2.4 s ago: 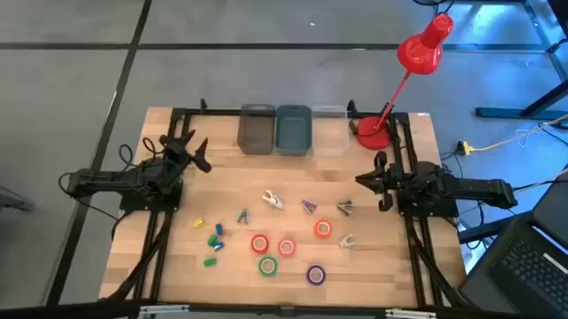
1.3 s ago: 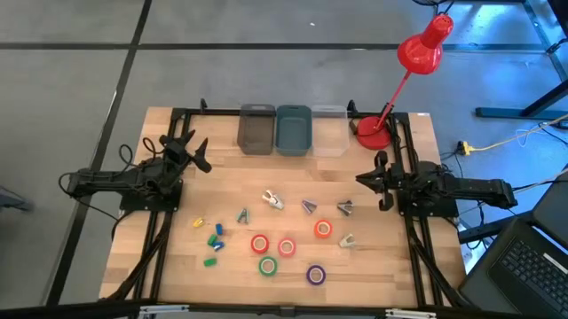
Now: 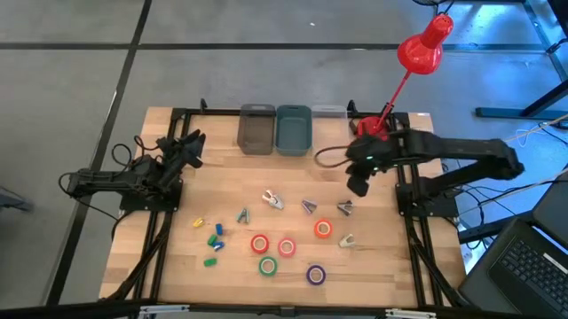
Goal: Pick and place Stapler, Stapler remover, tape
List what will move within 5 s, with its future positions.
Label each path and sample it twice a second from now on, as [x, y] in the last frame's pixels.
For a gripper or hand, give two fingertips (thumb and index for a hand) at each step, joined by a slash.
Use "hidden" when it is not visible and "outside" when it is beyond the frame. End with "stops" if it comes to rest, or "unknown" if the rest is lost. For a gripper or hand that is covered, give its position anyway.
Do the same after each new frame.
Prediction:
black and silver staple remover: [345, 207] hidden hidden hidden hidden hidden hidden hidden hidden [325, 128] [325, 128]
robot's right gripper: [345, 176]/[346, 173] [344, 195]/[345, 189] [338, 202]/[340, 190] [342, 213]/[344, 203] [343, 214]/[345, 209] [346, 213]/[347, 210] [330, 153]/[332, 150] [319, 116]/[321, 113] [320, 124]/[322, 122] [318, 129]/[324, 122] [324, 132]/[332, 122]

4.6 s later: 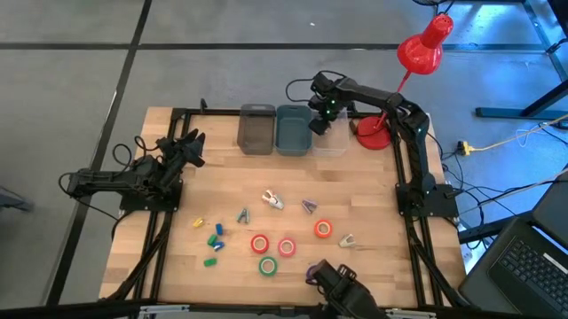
orange tape roll: [323, 229] [323, 229] [323, 229] [323, 229] hidden [320, 198] [305, 148] [290, 118] [293, 128] stops
robot's right gripper: [317, 131]/[325, 122] [327, 144]/[334, 134] [330, 210]/[337, 196] [324, 226]/[333, 213] [326, 226]/[333, 216] [331, 216]/[332, 215] [307, 140]/[308, 138] [293, 114]/[293, 112] [295, 125]/[296, 123] [296, 128]/[297, 125] [295, 123]/[300, 114]

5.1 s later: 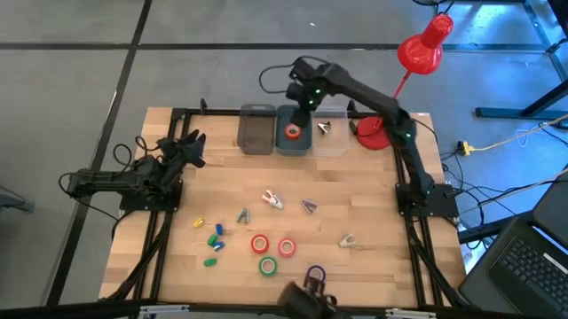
robot's left gripper: [200, 130]/[207, 134] [209, 137]/[213, 143] [218, 169]/[220, 179] [200, 210]/[206, 221] [199, 212]/[204, 224] [197, 220]/[203, 230] [197, 222]/[201, 233] [192, 224]/[194, 236] [196, 219]/[195, 230] [196, 227]/[196, 230] [232, 204]/[232, 206]
robot's right gripper: [296, 121]/[301, 111] [324, 136]/[329, 125] [342, 140]/[350, 128] [361, 151]/[370, 141] stops

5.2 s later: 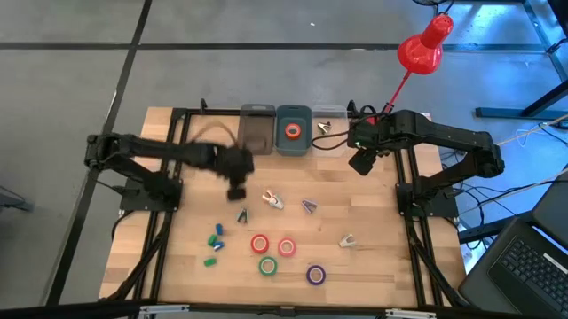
robot's left gripper: [247, 173]/[247, 176] [259, 118]/[260, 120] [262, 125]/[263, 126] [259, 121]/[264, 132] [258, 114]/[259, 126] [271, 112]/[271, 112] [264, 106]/[264, 106] [233, 117]/[233, 117] [226, 145]/[226, 145] [237, 149]/[237, 149] [220, 155]/[220, 155]

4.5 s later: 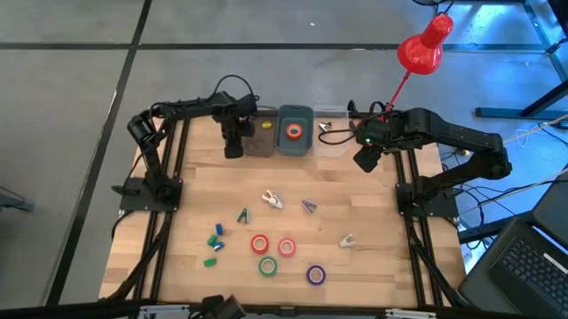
robot's left gripper: [237, 149]/[237, 149] [220, 155]/[220, 155] [225, 187]/[225, 187] [239, 177]/[239, 178] [243, 163]/[245, 170] [244, 160]/[246, 168] stops
robot's right gripper: [367, 150]/[376, 141] [367, 152]/[377, 143] [351, 161]/[360, 151] [322, 197]/[328, 188] [311, 212]/[315, 203] [306, 212]/[309, 202] [305, 212]/[308, 201] [307, 210]/[309, 206] [322, 161]/[324, 157] [330, 131]/[333, 128] [331, 141]/[333, 138]

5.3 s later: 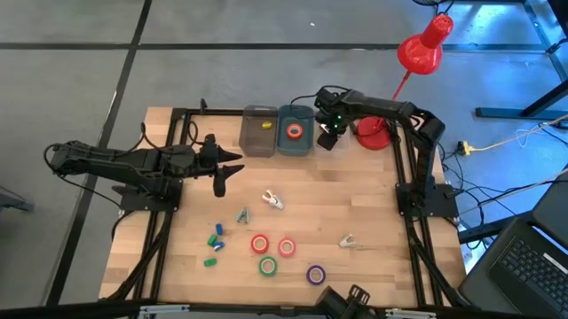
red tape roll: [260, 244] [260, 244] [260, 244] [260, 244] [260, 244] [260, 224] [264, 196] [286, 133] [296, 119] [297, 138] [299, 142]
hand on the left: outside outside outside outside outside outside outside [265, 292]/[264, 279] [270, 299]/[268, 287] [277, 310]/[275, 299] [281, 310]/[280, 299]
robot's left gripper: [243, 157]/[245, 166] [244, 164]/[246, 172] [244, 214]/[242, 222] [259, 230]/[256, 238] [261, 234]/[258, 241] [261, 236]/[260, 237] [273, 180]/[272, 181] [291, 107]/[291, 108] [298, 118]/[298, 119] [301, 136]/[301, 137] [302, 136]/[301, 139]
robot's right gripper: [328, 143]/[335, 134] [322, 141]/[332, 129] [339, 130]/[351, 117] [341, 127]/[354, 113] [341, 126]/[354, 113] [341, 126]/[354, 114] [342, 128]/[355, 115] [344, 130]/[357, 117] stops

